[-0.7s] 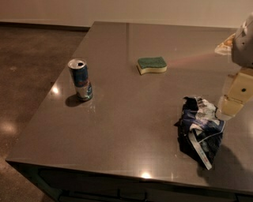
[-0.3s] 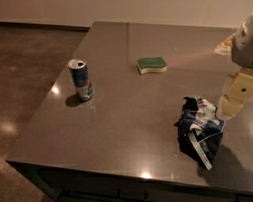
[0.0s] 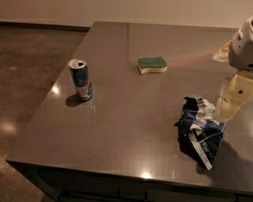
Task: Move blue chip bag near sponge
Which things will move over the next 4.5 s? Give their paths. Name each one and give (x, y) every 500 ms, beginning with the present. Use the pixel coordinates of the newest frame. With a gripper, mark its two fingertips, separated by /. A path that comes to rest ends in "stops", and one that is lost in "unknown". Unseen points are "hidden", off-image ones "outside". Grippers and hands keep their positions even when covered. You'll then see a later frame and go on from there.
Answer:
blue chip bag: (202, 129) (202, 129) (202, 129) (201, 128) (199, 125) (186, 104) (174, 84) (172, 73) (173, 67) (175, 64)
robot gripper: (220, 120)/(215, 58) (213, 132)/(208, 74) (207, 139)/(201, 86) (201, 139)/(196, 94) (196, 129)/(194, 102) (185, 108)/(182, 84) (173, 86)/(171, 66) (169, 76)/(169, 57) (171, 70)/(171, 52) (173, 66)/(172, 49)

